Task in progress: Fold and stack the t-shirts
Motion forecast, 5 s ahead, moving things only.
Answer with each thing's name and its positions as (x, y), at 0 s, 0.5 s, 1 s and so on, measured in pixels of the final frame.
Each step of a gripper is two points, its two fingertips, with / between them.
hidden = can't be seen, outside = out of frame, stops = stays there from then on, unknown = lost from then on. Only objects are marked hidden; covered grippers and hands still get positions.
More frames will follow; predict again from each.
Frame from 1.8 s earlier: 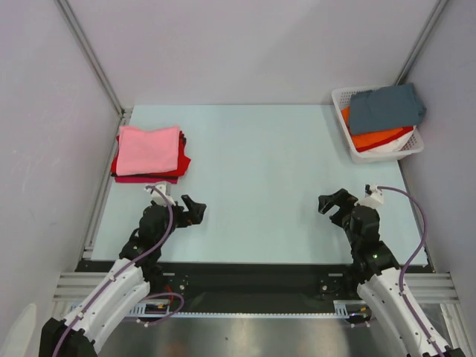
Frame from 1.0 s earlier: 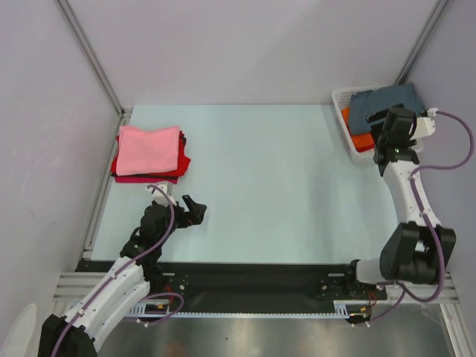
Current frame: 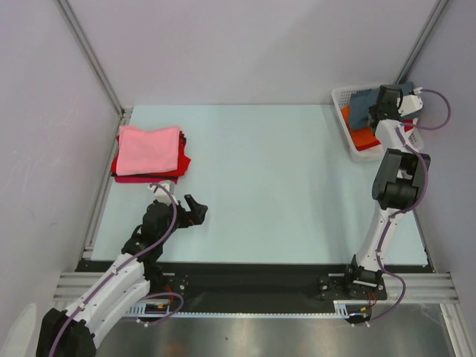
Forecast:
gray-blue t-shirt: (382, 106) (293, 76) (280, 192) (278, 197) (277, 201) (277, 201) (277, 201) (268, 185) (268, 183) (275, 195) (277, 199)
robot's left gripper: (185, 209)/(205, 207) (185, 209)/(206, 207) (184, 208)/(205, 206) (197, 206)/(215, 207) (232, 214)/(249, 218) (230, 198)/(247, 200) (233, 209)/(245, 210) (231, 198)/(231, 198) (199, 155)/(199, 155) (204, 194)/(209, 194) (201, 208)/(218, 208)
robot's right gripper: (378, 111)/(378, 111) (332, 47)/(332, 47) (298, 161)/(316, 167) (307, 177)/(327, 183) (315, 202)/(324, 206) (293, 224)/(303, 227) (290, 231)/(294, 232) (304, 191)/(304, 191) (332, 149)/(332, 149) (335, 164)/(335, 164) (341, 165)/(341, 165)

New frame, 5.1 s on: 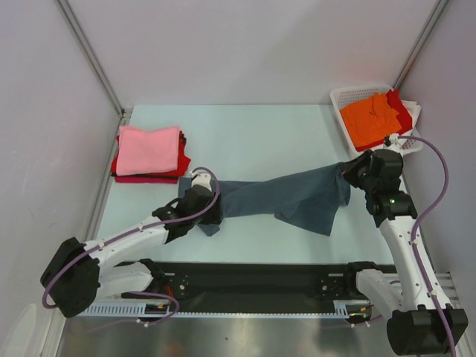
robot's left gripper: (204, 210)/(221, 212) (204, 221)/(211, 222) (205, 195)/(205, 195) (198, 181)/(210, 179) (194, 184)/(215, 179) (191, 193)/(211, 189) (192, 195)/(212, 191) (208, 200)/(228, 199) (215, 190)/(235, 190) (224, 189)/(242, 190) (226, 192)/(233, 193)
robot's right gripper: (342, 165)/(342, 165) (341, 167)/(341, 167) (351, 172)/(351, 172) (335, 152)/(347, 167) (325, 196)/(334, 203) (325, 229)/(333, 237) (320, 230)/(320, 230) (350, 191)/(350, 191) (370, 202)/(370, 202) (361, 195)/(361, 195) (359, 195)/(359, 195)

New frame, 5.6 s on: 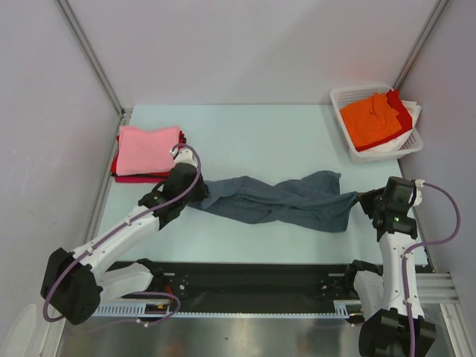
gray-blue t-shirt: (282, 202) (281, 201) (276, 201) (277, 202) (277, 202) (277, 202) (277, 202) (277, 202) (277, 202) (277, 202) (273, 186)
robot's left gripper: (205, 186)/(205, 186) (218, 202)/(218, 202) (197, 186)/(201, 183) (187, 196)/(205, 190) (190, 222)/(205, 218) (202, 220)/(208, 218) (206, 220)/(206, 220) (201, 212)/(201, 212) (199, 209)/(199, 209) (200, 209)/(200, 209) (208, 165)/(208, 165)
robot's right gripper: (359, 195)/(359, 195) (360, 195)/(360, 195) (359, 196)/(359, 196) (356, 196)/(356, 196) (351, 193)/(351, 193) (349, 192)/(349, 192) (346, 195)/(346, 195) (346, 199)/(346, 199) (347, 203)/(347, 203) (344, 205)/(344, 205) (321, 149)/(321, 149)

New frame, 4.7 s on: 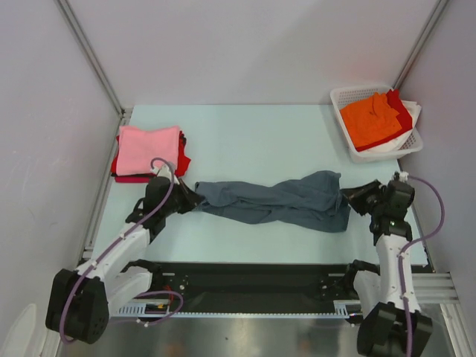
gray-blue t-shirt: (277, 202) (269, 171) (263, 143) (280, 185) (272, 209) (269, 128) (280, 97) (277, 144) (275, 159) (275, 168) (277, 162)
robot's left gripper: (202, 197)/(202, 197) (205, 133)/(205, 133) (169, 99)/(169, 99) (120, 110)/(120, 110) (187, 151)/(187, 151) (183, 51)/(183, 51) (191, 84)/(191, 84) (196, 168)/(196, 168) (193, 199)/(193, 199) (194, 208)/(194, 208) (194, 190)/(194, 190)
robot's right gripper: (341, 190)/(341, 190) (316, 120)/(316, 120) (370, 83)/(370, 83) outside (350, 111)/(350, 111) (379, 17)/(379, 17) (376, 69)/(376, 69) (360, 148)/(360, 148) (344, 197)/(344, 197) (343, 188)/(343, 188) (345, 158)/(345, 158)

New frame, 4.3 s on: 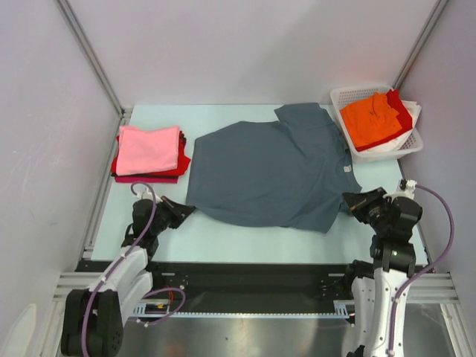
gray-blue t-shirt: (274, 170) (276, 164) (277, 158) stops
robot's left gripper: (194, 208)/(194, 208) (193, 194)/(193, 194) (196, 184)/(196, 184) (193, 177)/(193, 177) (194, 178)/(194, 178) (191, 182)/(194, 168) (180, 188)/(185, 175) (186, 204)/(191, 191) (187, 199)/(190, 186) (186, 197)/(189, 185) (192, 191)/(192, 191)
robot's right gripper: (344, 194)/(344, 194) (344, 167)/(344, 167) (342, 144)/(342, 144) (341, 137)/(341, 137) (339, 130)/(339, 130) (331, 113)/(342, 125) (339, 156)/(345, 165) (345, 190)/(348, 199) (349, 188)/(351, 196) (353, 191)/(353, 191) (355, 187)/(355, 187)

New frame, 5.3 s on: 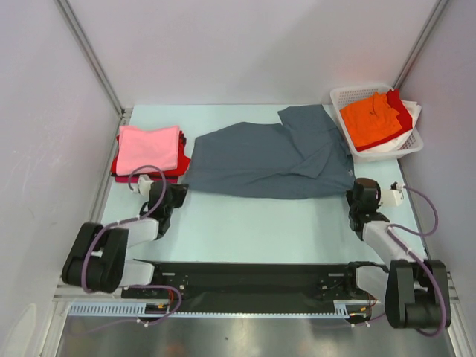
gray-blue t-shirt: (277, 157) (276, 153) (275, 146) (271, 125) (260, 97) (266, 131) (270, 155) (270, 169) stops
robot's left gripper: (186, 185)/(186, 185) (164, 148)/(164, 148) (141, 94)/(141, 94) (165, 91)/(165, 91) (162, 53)/(162, 53) (183, 154)/(183, 154) (179, 178)/(179, 178) (175, 204)/(175, 204) (163, 209)/(174, 196) (177, 169)/(192, 159) (185, 133)/(201, 122)
robot's right gripper: (355, 190)/(355, 190) (373, 147)/(373, 147) (408, 85)/(408, 85) (361, 77)/(361, 77) (368, 54)/(368, 54) (340, 149)/(340, 149) (340, 185)/(340, 185) (347, 211)/(347, 211) (345, 204)/(353, 215) (332, 164)/(343, 171) (322, 126)/(337, 131)

